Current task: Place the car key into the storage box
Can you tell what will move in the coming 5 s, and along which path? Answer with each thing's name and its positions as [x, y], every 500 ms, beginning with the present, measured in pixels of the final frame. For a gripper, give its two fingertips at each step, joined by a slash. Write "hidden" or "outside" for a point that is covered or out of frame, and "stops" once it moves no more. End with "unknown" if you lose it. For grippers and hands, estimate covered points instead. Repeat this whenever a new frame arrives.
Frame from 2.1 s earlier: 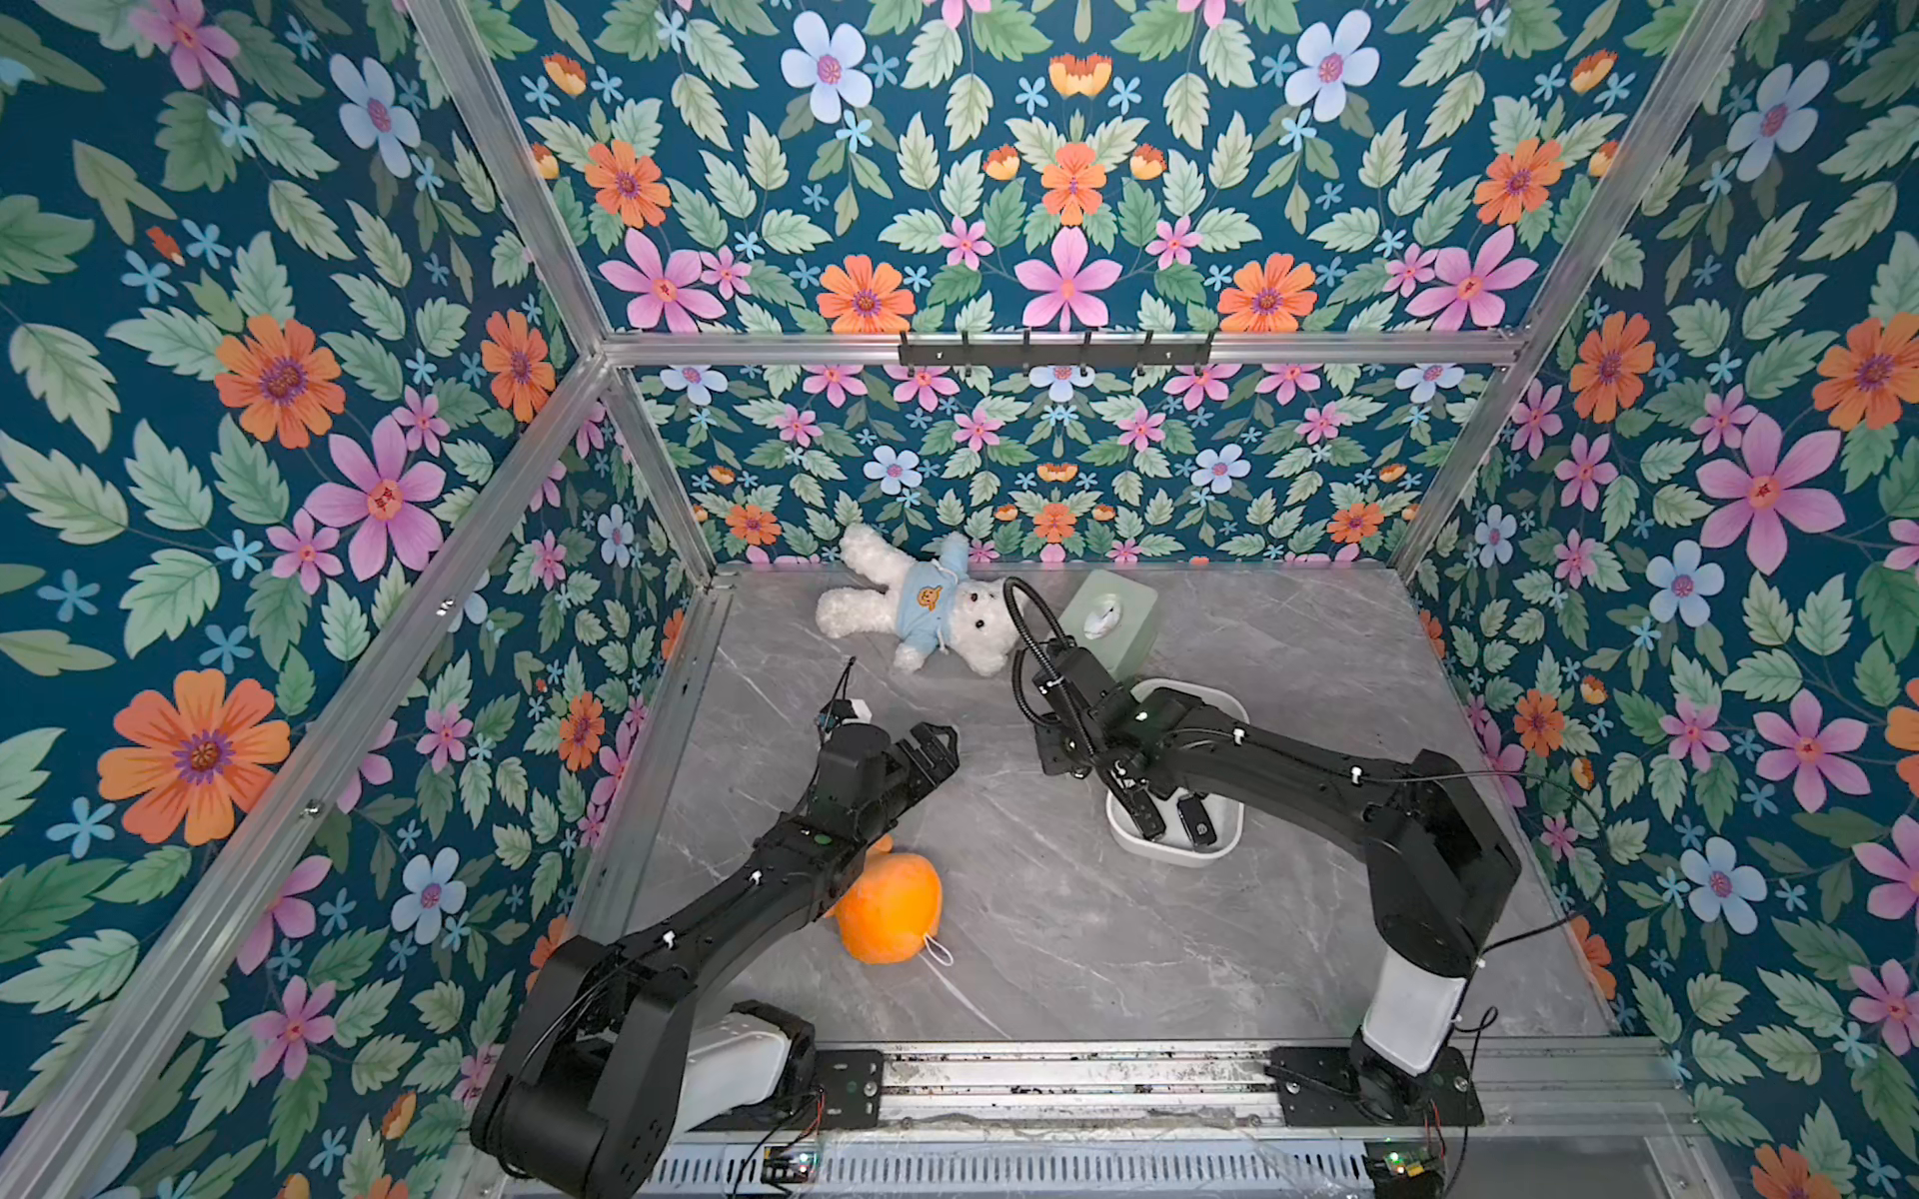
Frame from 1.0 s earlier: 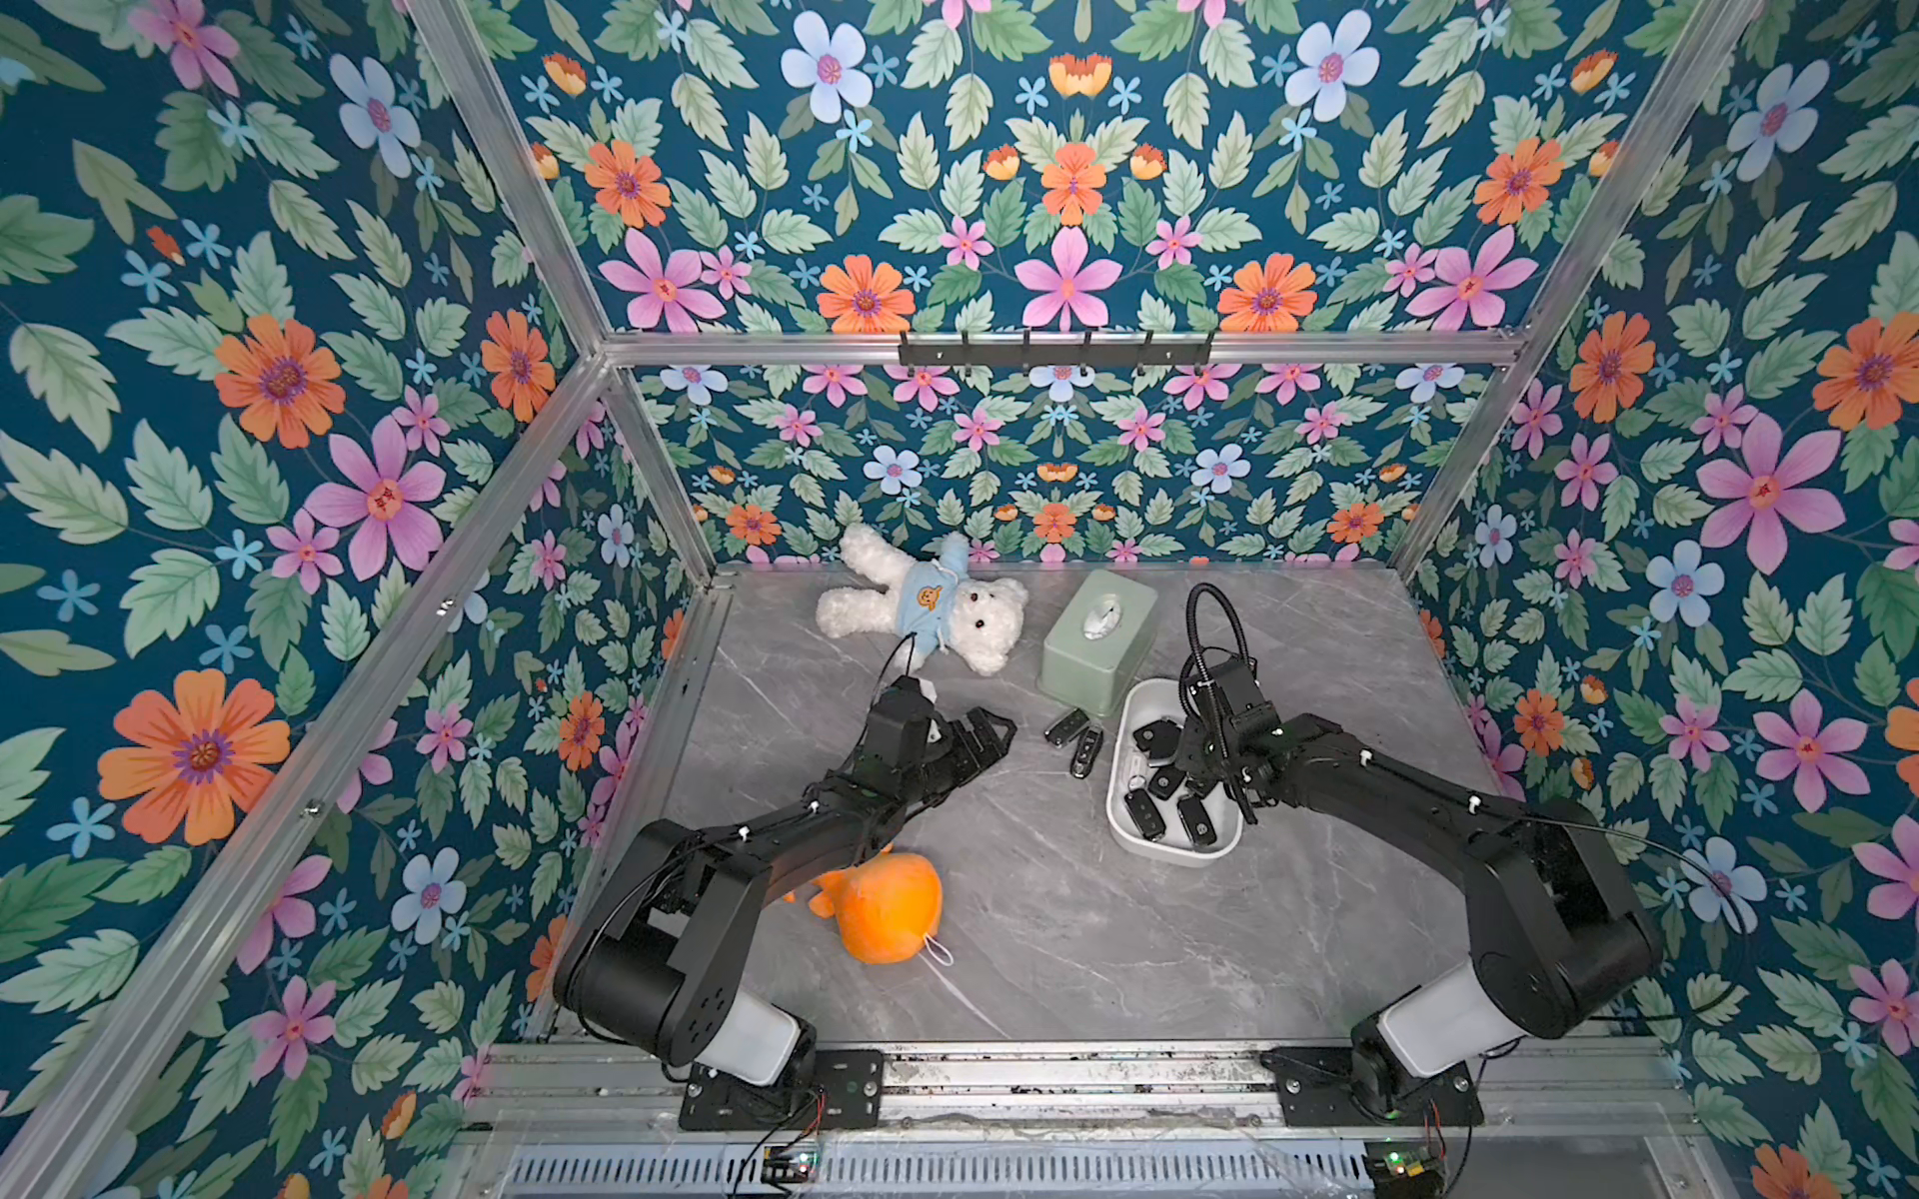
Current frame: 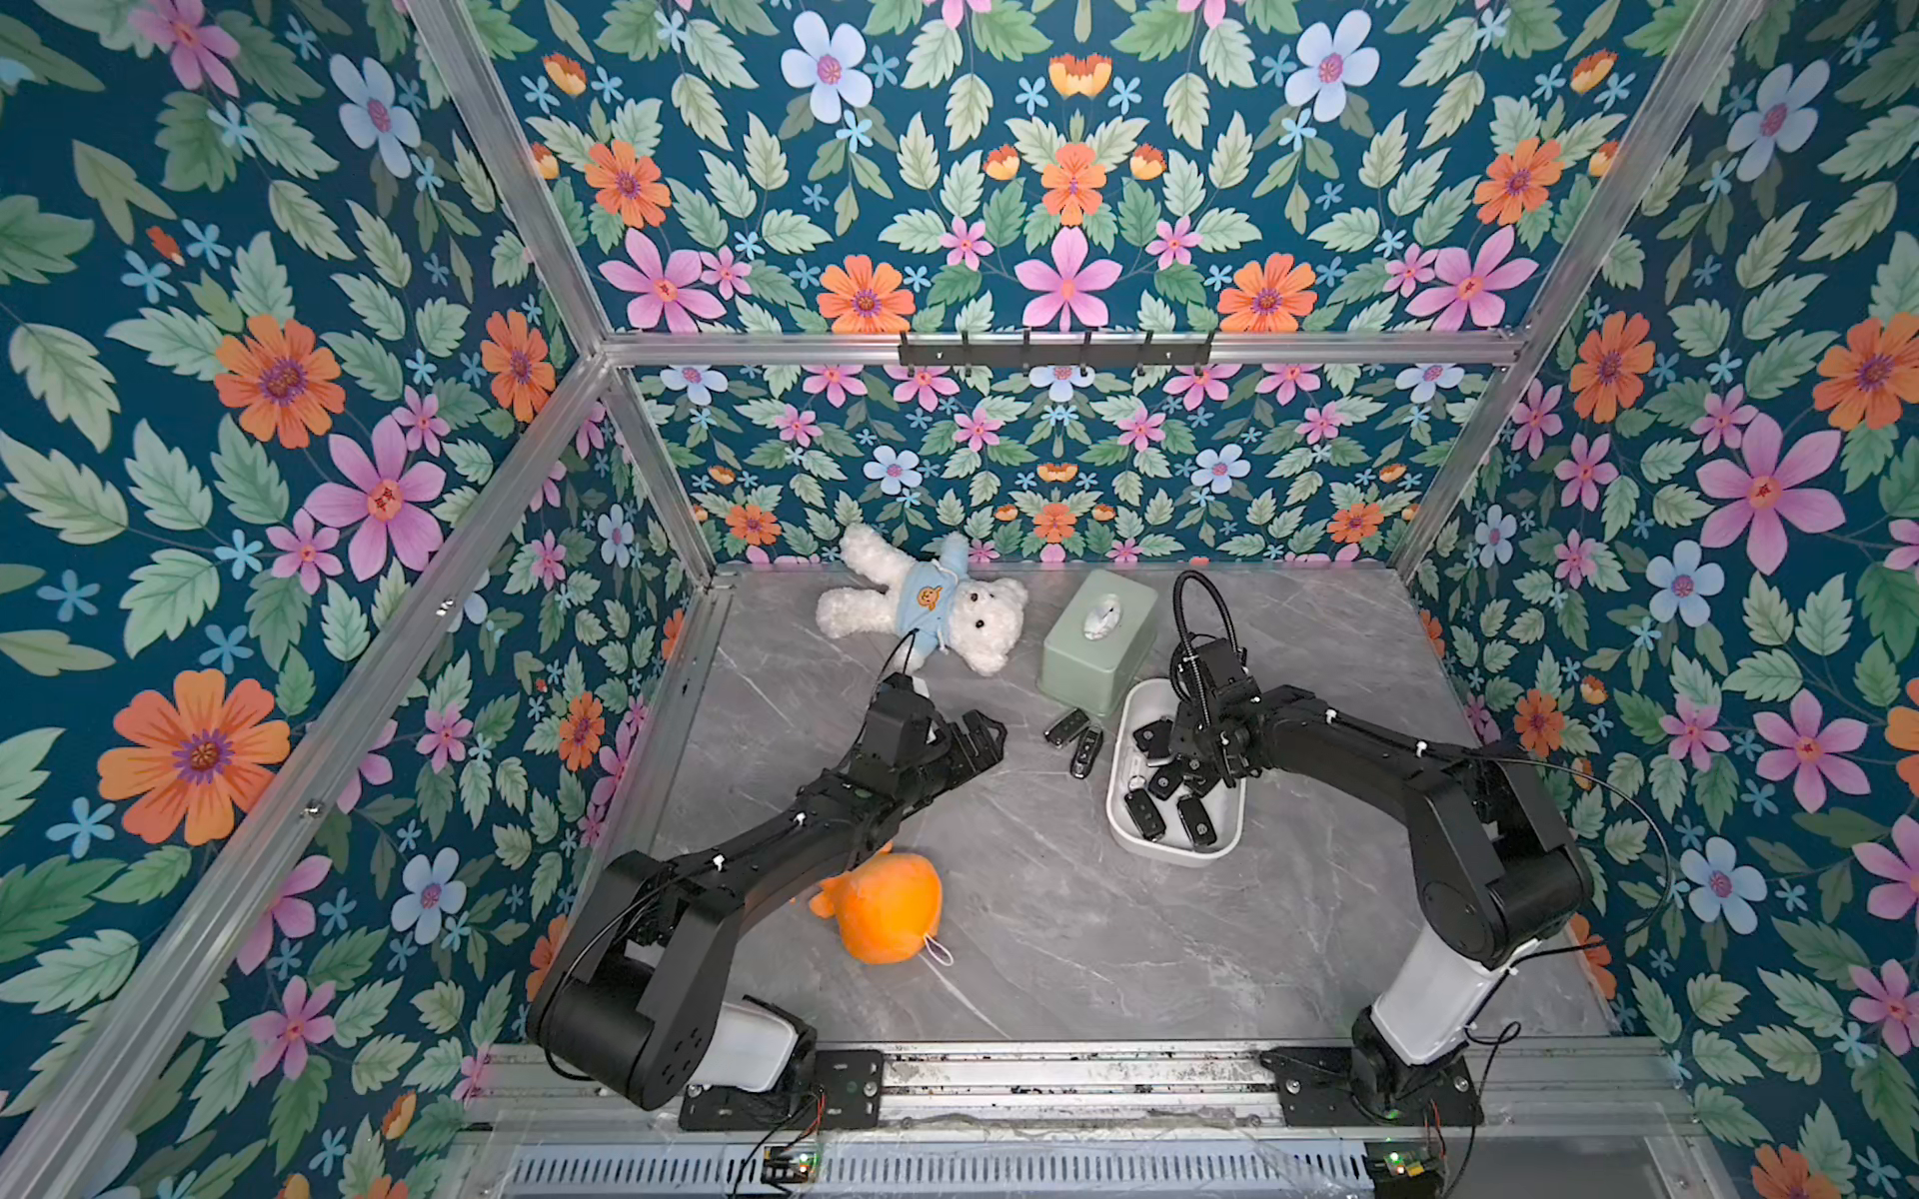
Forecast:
black car key with silver buttons: [1085, 752] [1085, 752] [1085, 752] [1085, 752] [1085, 752] [1085, 752] [1085, 752] [1085, 752] [1083, 742] [1085, 722] [1140, 752]
left gripper: [983, 713]/[1002, 746] [1013, 695]/[1026, 731] [1070, 704]/[1070, 737] [1091, 725]/[1079, 755] [1094, 731]/[1079, 758] [1099, 739]/[1077, 758] [1100, 743]/[1076, 758] [1100, 746]/[1076, 755] [1098, 737]/[1075, 746] [1100, 719]/[1079, 731] [1157, 743]/[1136, 758]
right gripper: [1181, 755]/[1202, 773] [1187, 683]/[1181, 722] [1238, 674]/[1229, 713] [1196, 722]/[1193, 758] [1196, 722]/[1193, 758] [1196, 722]/[1193, 758] [1196, 722]/[1193, 758] [1196, 722]/[1193, 758] [1192, 718]/[1190, 757] stops

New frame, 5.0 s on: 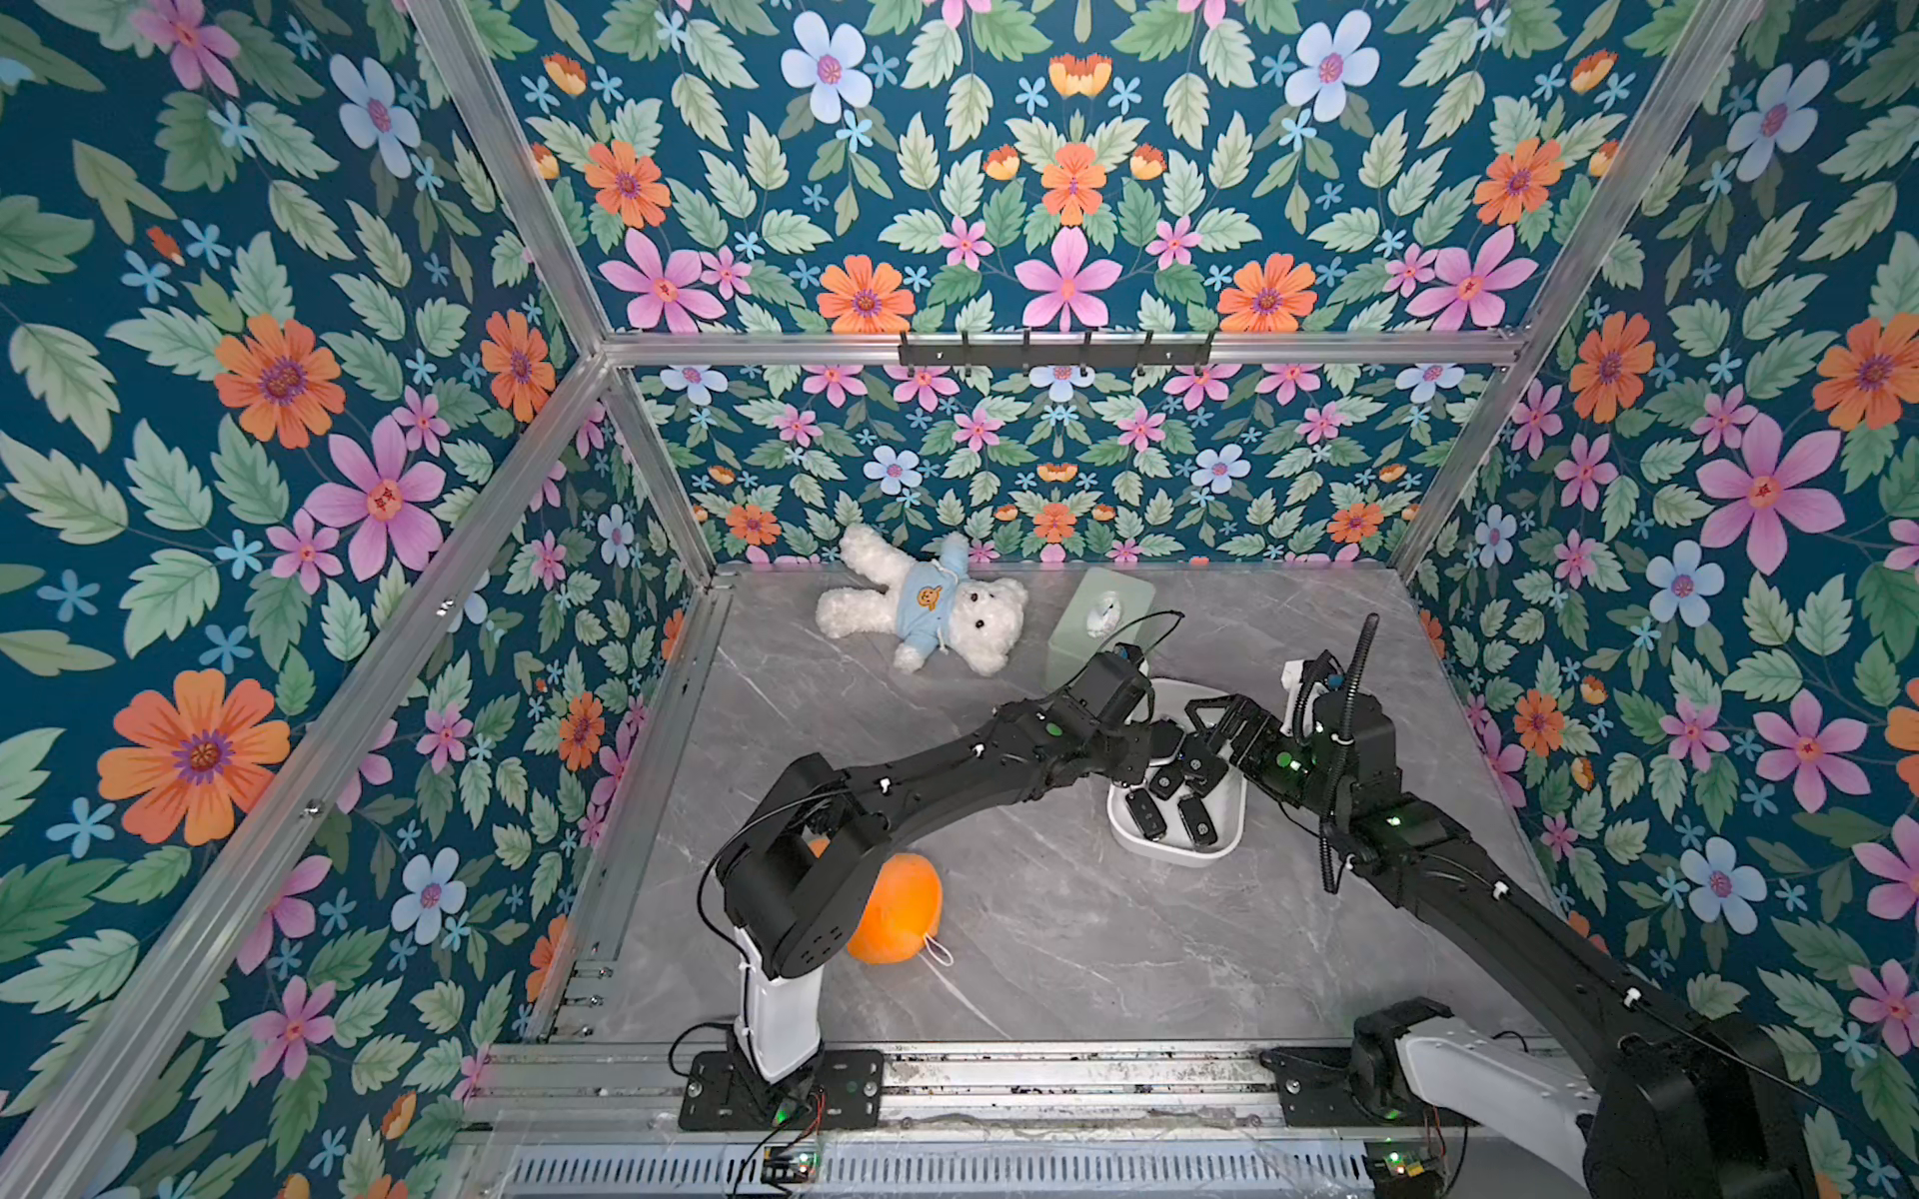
left gripper: [1157, 743]/[1136, 758] [1181, 761]/[1157, 773] [1183, 767]/[1157, 781] [1186, 763]/[1157, 782] [1157, 743]/[1138, 770] [1054, 730]/[1055, 767] [1017, 725]/[1023, 763] [980, 720]/[991, 759] [951, 716]/[966, 756] stops
right gripper: [1190, 704]/[1187, 749] [1208, 716]/[1208, 758] [1222, 728]/[1222, 768] [1223, 723]/[1223, 766] [1190, 695]/[1192, 738] [1110, 672]/[1120, 707] [1080, 689]/[1097, 718] [1050, 706]/[1074, 729] [1026, 718]/[1057, 737] stops

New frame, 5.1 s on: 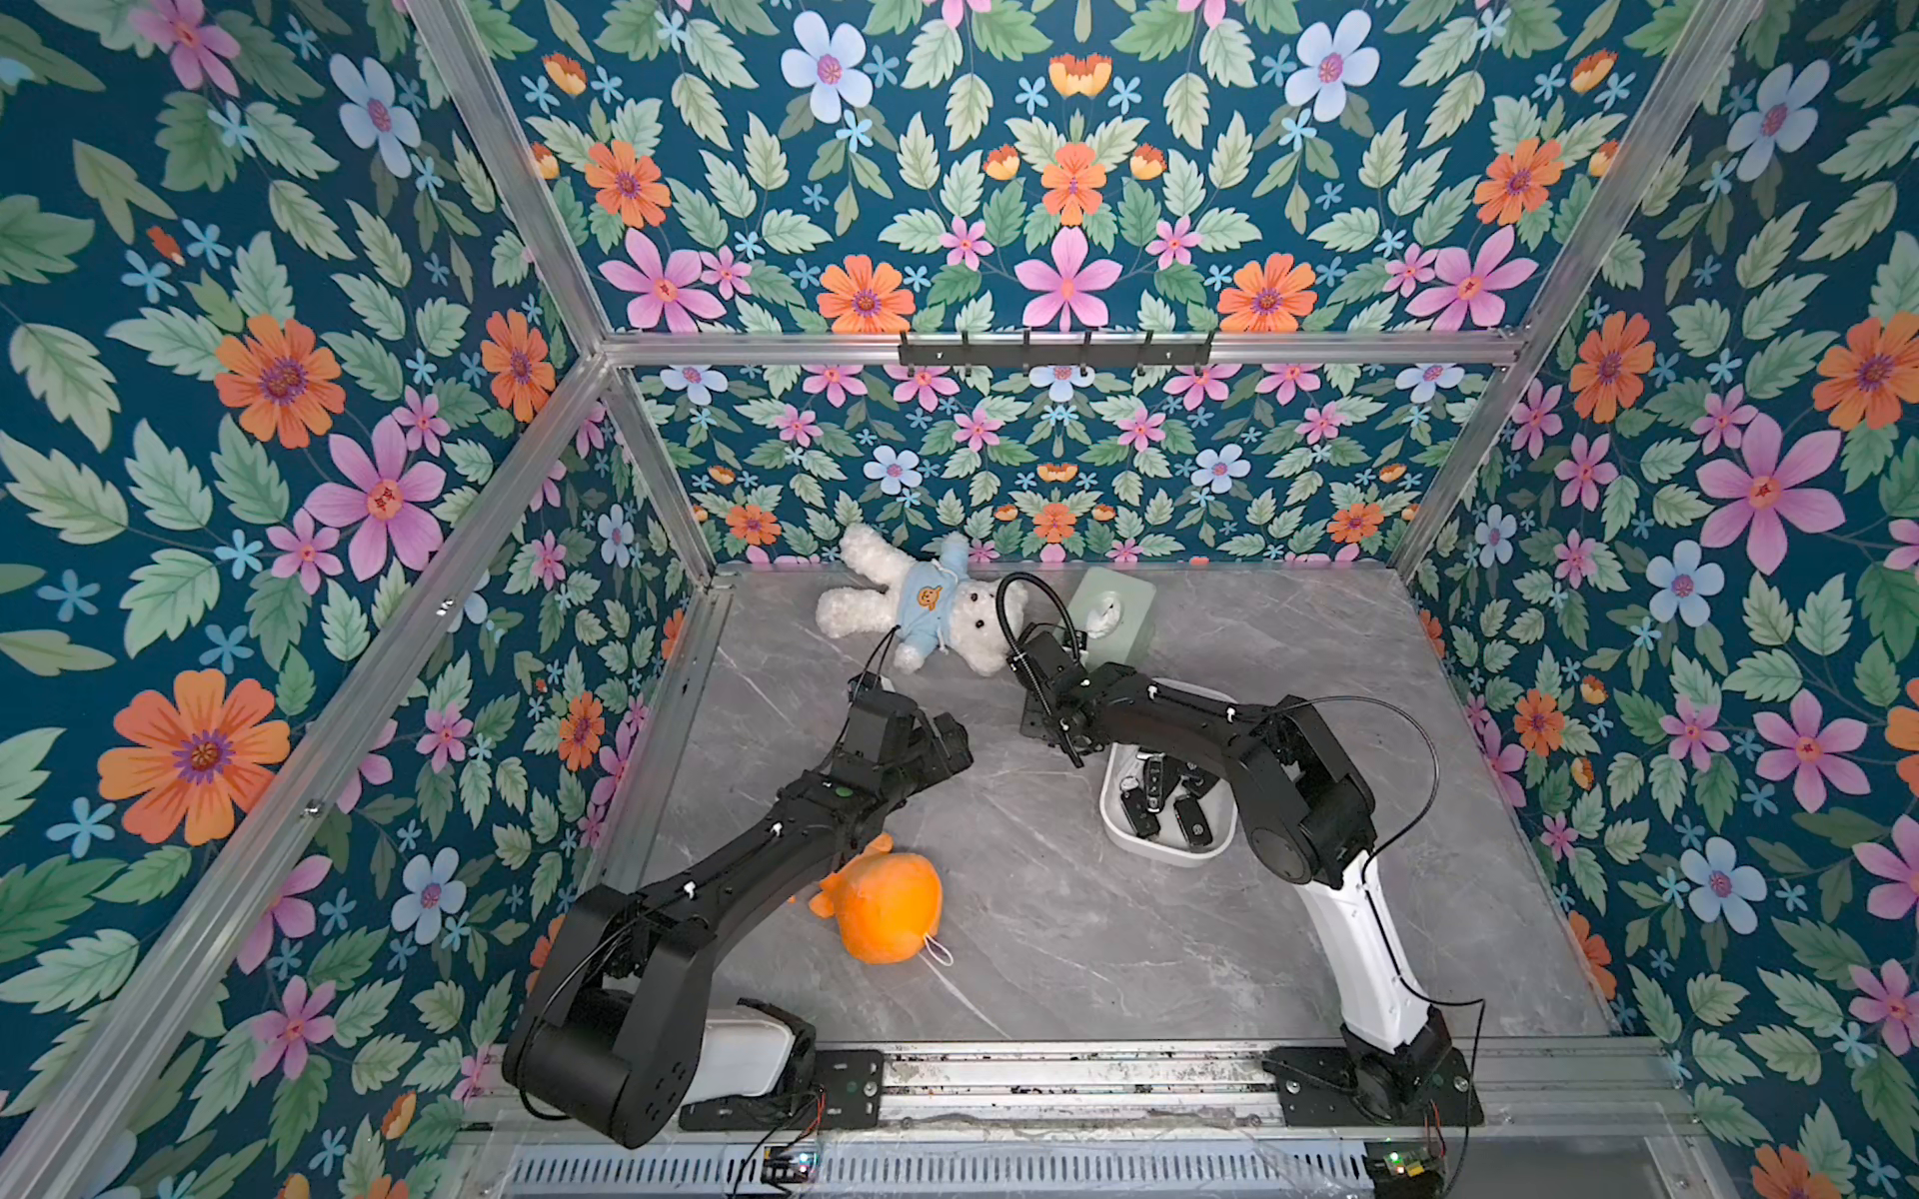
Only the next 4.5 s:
left gripper: [954, 716]/[971, 758] [956, 716]/[971, 758] [959, 713]/[978, 755] [990, 708]/[1004, 746] [1043, 701]/[1055, 737] [1066, 704]/[1075, 742] [1066, 703]/[1075, 742] [1036, 686]/[1046, 726] [936, 668]/[956, 702] [851, 677]/[884, 698]
right gripper: [1035, 725]/[1061, 737] [1035, 725]/[1059, 734] [1031, 710]/[1055, 719] [1080, 726]/[1101, 735] [1148, 779]/[1169, 788] [1150, 802]/[1171, 811] [1151, 808]/[1175, 818] [1190, 782]/[1216, 798] [1283, 760]/[1307, 779] [1337, 779]/[1361, 797]

